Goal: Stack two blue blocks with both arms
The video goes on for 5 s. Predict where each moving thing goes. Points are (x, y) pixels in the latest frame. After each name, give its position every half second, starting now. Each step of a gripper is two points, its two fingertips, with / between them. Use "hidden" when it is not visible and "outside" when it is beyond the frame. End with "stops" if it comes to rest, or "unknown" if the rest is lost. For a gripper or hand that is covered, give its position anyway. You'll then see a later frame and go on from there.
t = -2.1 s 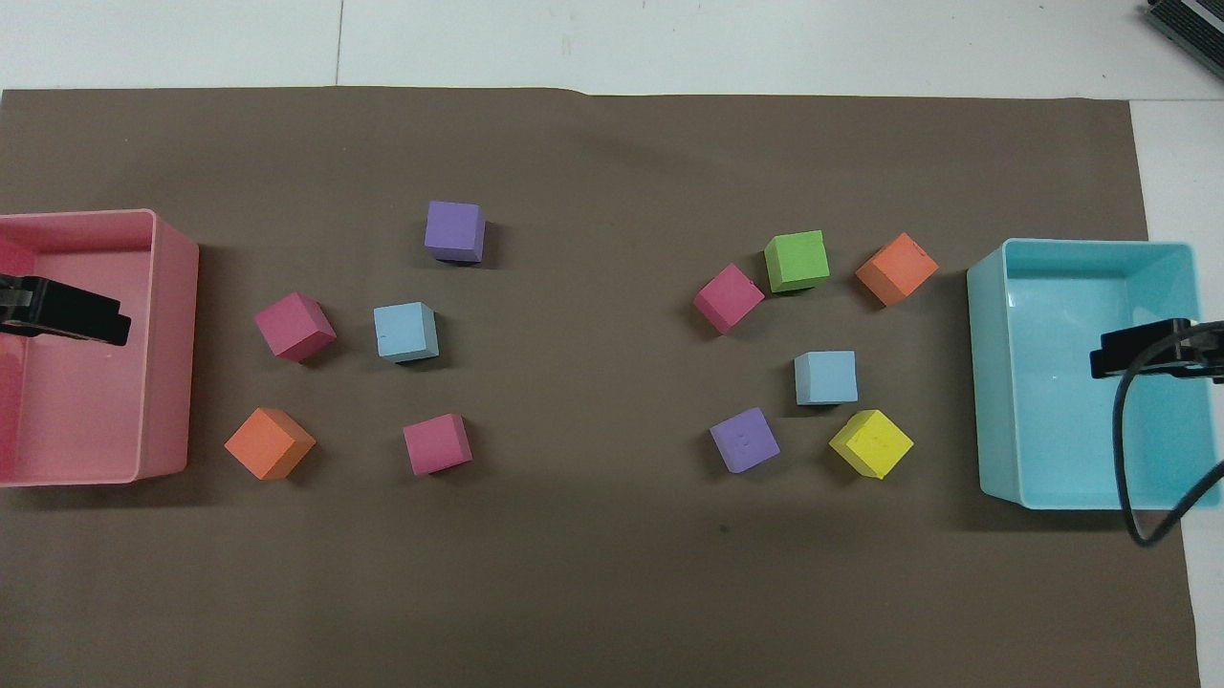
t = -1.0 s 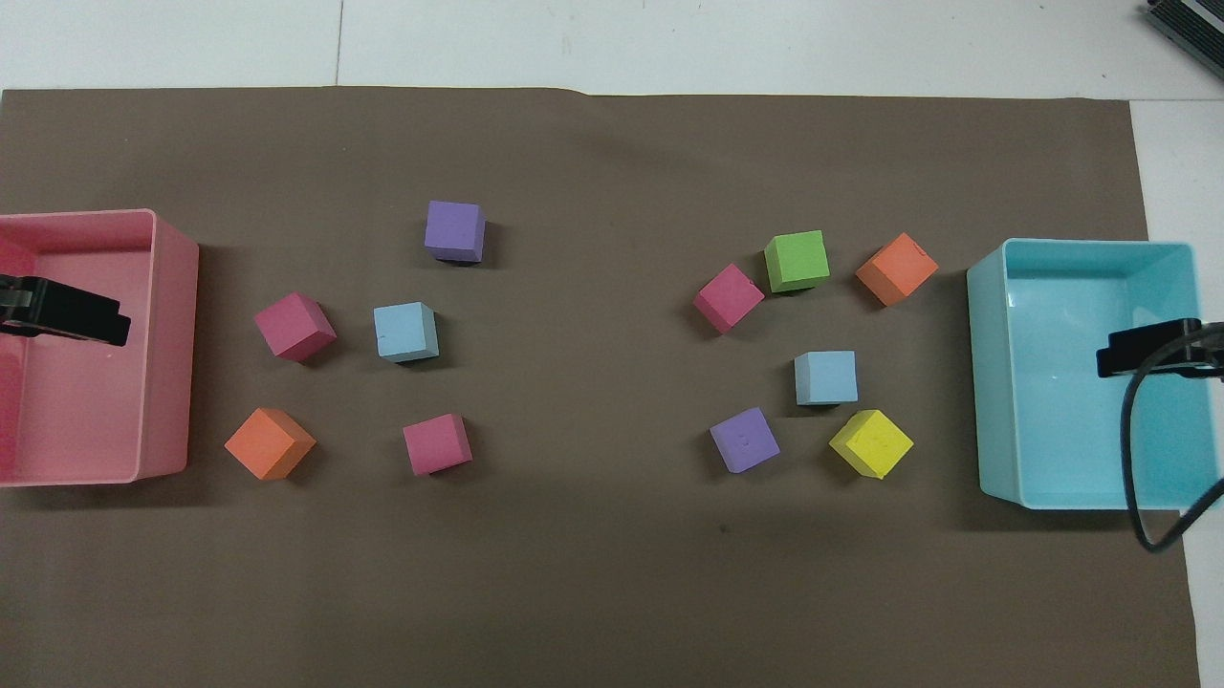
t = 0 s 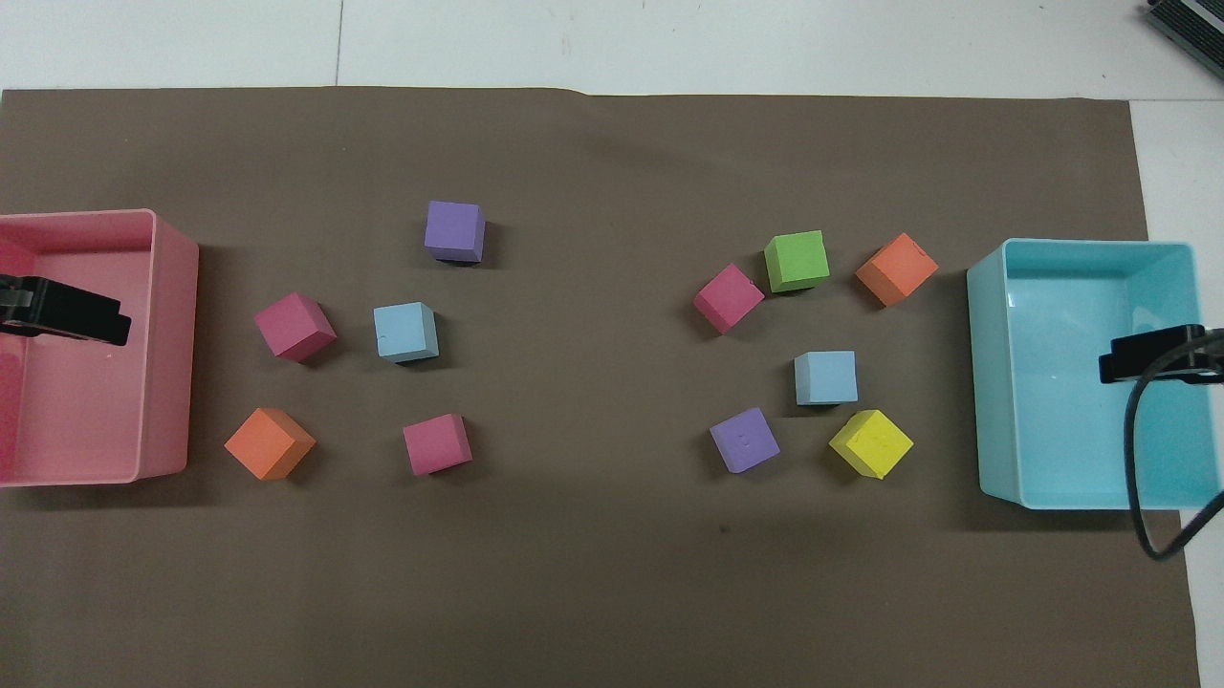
robot's right gripper: outside/(1112, 369) (1222, 375)/(1108, 370) (1160, 362)/(1053, 362) (1028, 340)/(937, 347) (939, 339)/(862, 342) (890, 363)/(819, 363) (868, 375)/(803, 374) (856, 386)/(792, 388) (856, 385)/(792, 387) (843, 385)/(803, 386) (848, 376)/(806, 377)

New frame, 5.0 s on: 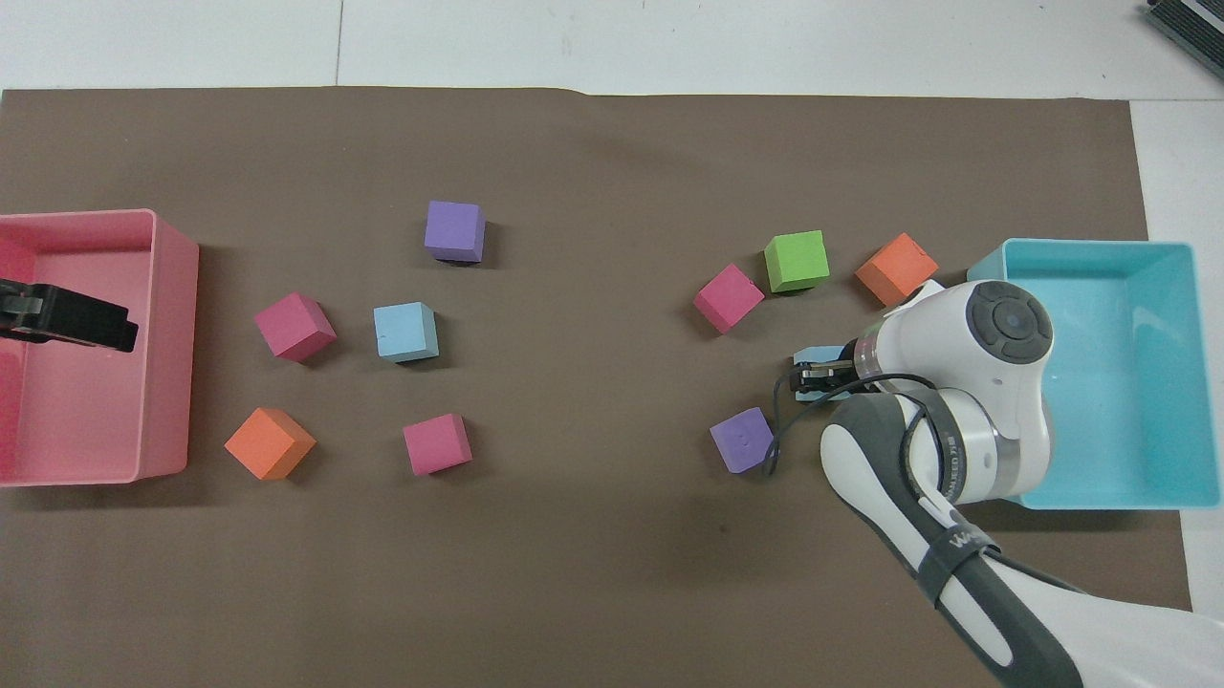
light blue block: (824, 373) (831, 354) (784, 348) (677, 353) hidden hidden hidden hidden (599, 365) stops
robot's left gripper: (119, 336)/outside (119, 336)/outside (121, 337)/(1, 325) (121, 337)/(1, 325) (121, 337)/(1, 325) (121, 334)/(1, 321) (121, 324)/(0, 311) (121, 322)/(1, 310) (122, 321)/(2, 309) (122, 313)/(2, 301) (154, 290)/(38, 277)
robot's right gripper: (850, 374)/(807, 375) (865, 367)/(819, 367) (782, 363)/(734, 359) (670, 358)/(624, 352) (620, 369)/(576, 365) (614, 370)/(571, 370) (619, 372)/(577, 374) (618, 372)/(576, 372) (620, 374)/(578, 375) (628, 372)/(560, 373) (626, 359)/(554, 356)

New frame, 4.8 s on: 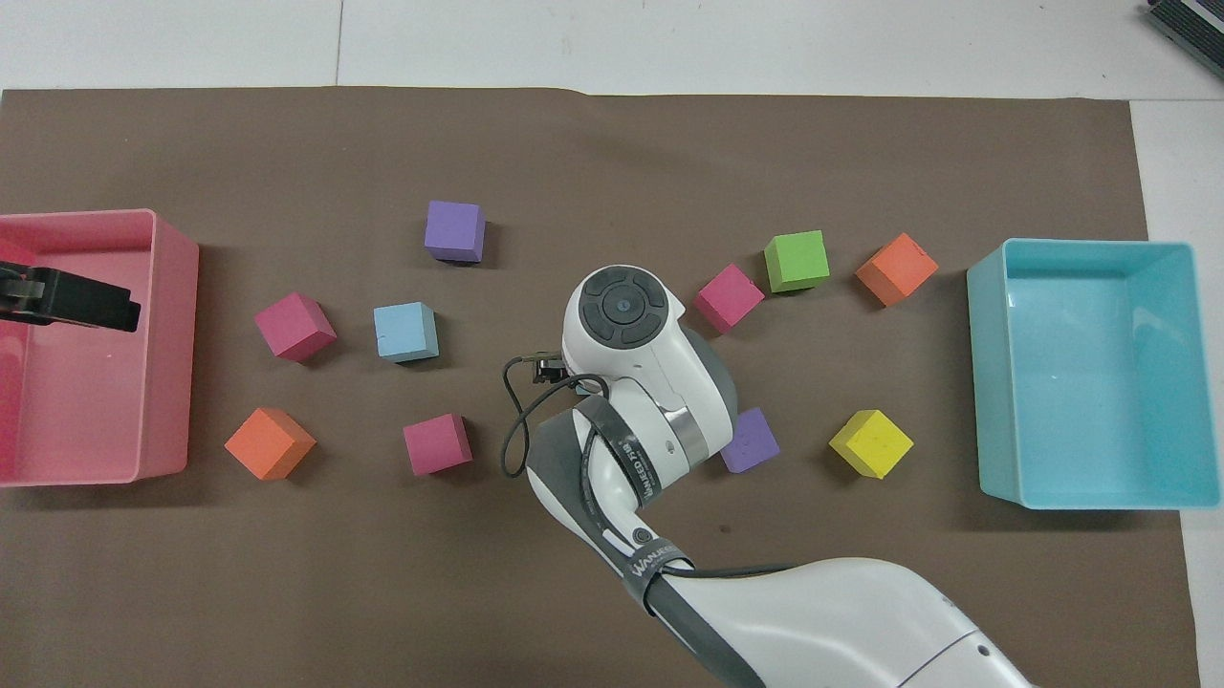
light blue block: (405, 331) (405, 331) (405, 331) (405, 331) (405, 331) (405, 331) (405, 331) (405, 331) (405, 330) (435, 320) (502, 321)
robot's left gripper: (128, 300)/(9, 288) (234, 276)/(125, 267) (304, 286)/(213, 283) (370, 301)/(290, 305) (419, 302)/(348, 309) (435, 316)/(366, 324) (438, 324)/(372, 332) (425, 325)/(382, 331) (423, 323)/(382, 328) (446, 309)/(403, 312) (536, 315)/(491, 315)
robot's right gripper: (625, 365)/(555, 363) (652, 336)/(579, 329) (685, 322)/(624, 313) (679, 338)/(674, 338) (669, 357)/(669, 357) (663, 363)/(663, 363) (657, 366)/(656, 366) stops

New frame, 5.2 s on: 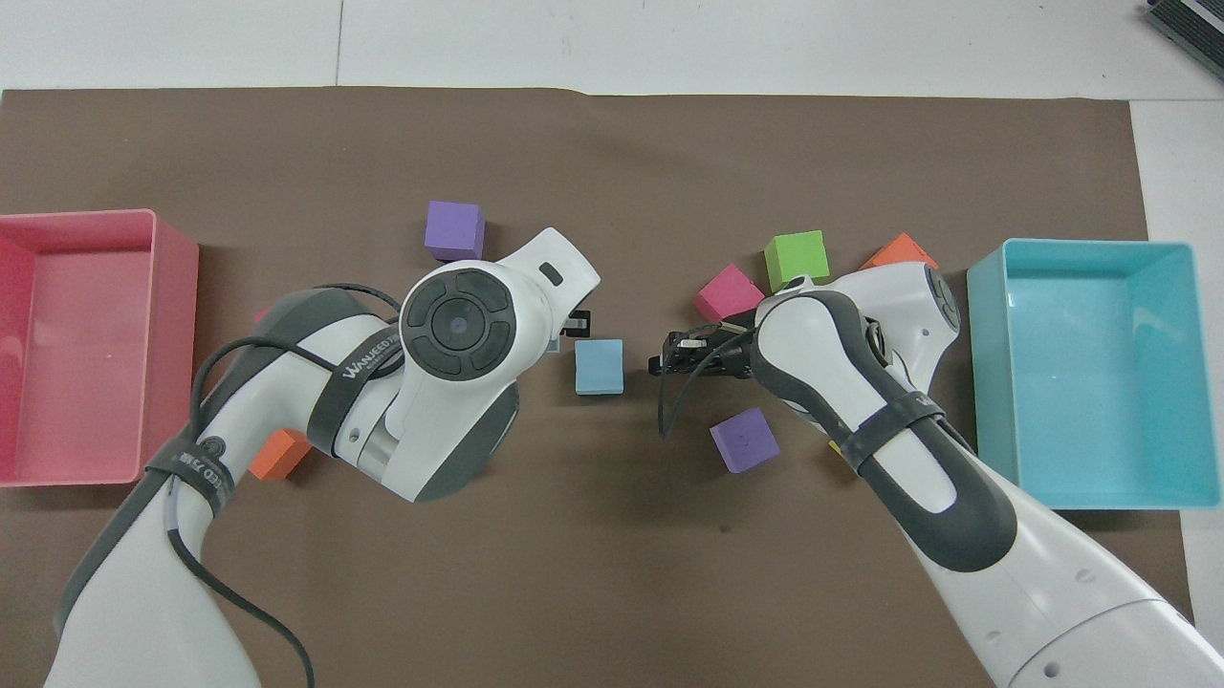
light blue block: (532, 325) (591, 344) (600, 361) stops
robot's left gripper: (567, 322)/(520, 321) (607, 331)/(561, 331) (625, 352)/(580, 351) (620, 356)/(576, 356) (619, 359)/(575, 358) (619, 358)/(575, 358) (619, 358)/(575, 358) (619, 357)/(575, 358) (631, 355)/(559, 357) (609, 341)/(534, 346) (538, 328)/(456, 333)

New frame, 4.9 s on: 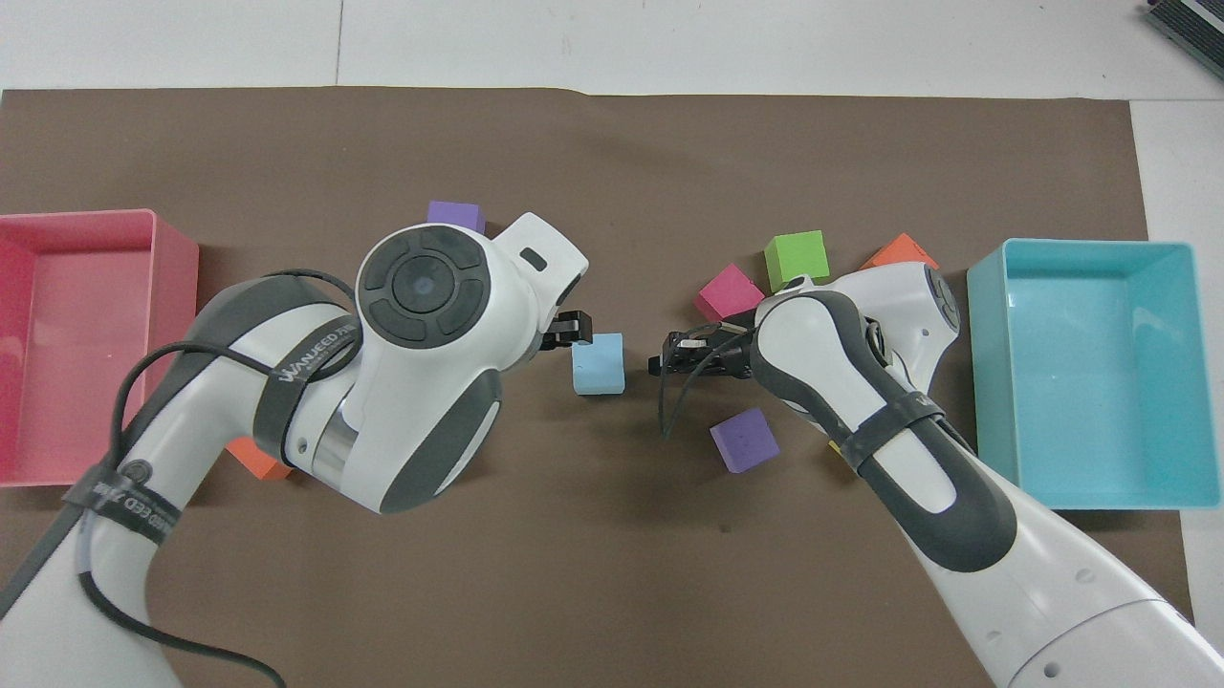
robot's left gripper: (561, 334)/(480, 341) (410, 283)/(323, 286) (201, 284)/(95, 277) (125, 338)/(9, 329) (106, 346)/outside (110, 349)/outside (115, 350)/outside stops
robot's right gripper: (653, 366)/(653, 366) (653, 366)/(653, 366) (653, 366)/(653, 366) (653, 360)/(653, 360) (684, 353)/(664, 350) (776, 335)/(719, 331) (876, 313)/(804, 318) (969, 284)/(883, 291) (1084, 286)/(987, 285) (1186, 313)/(1077, 305) outside/(1118, 352)

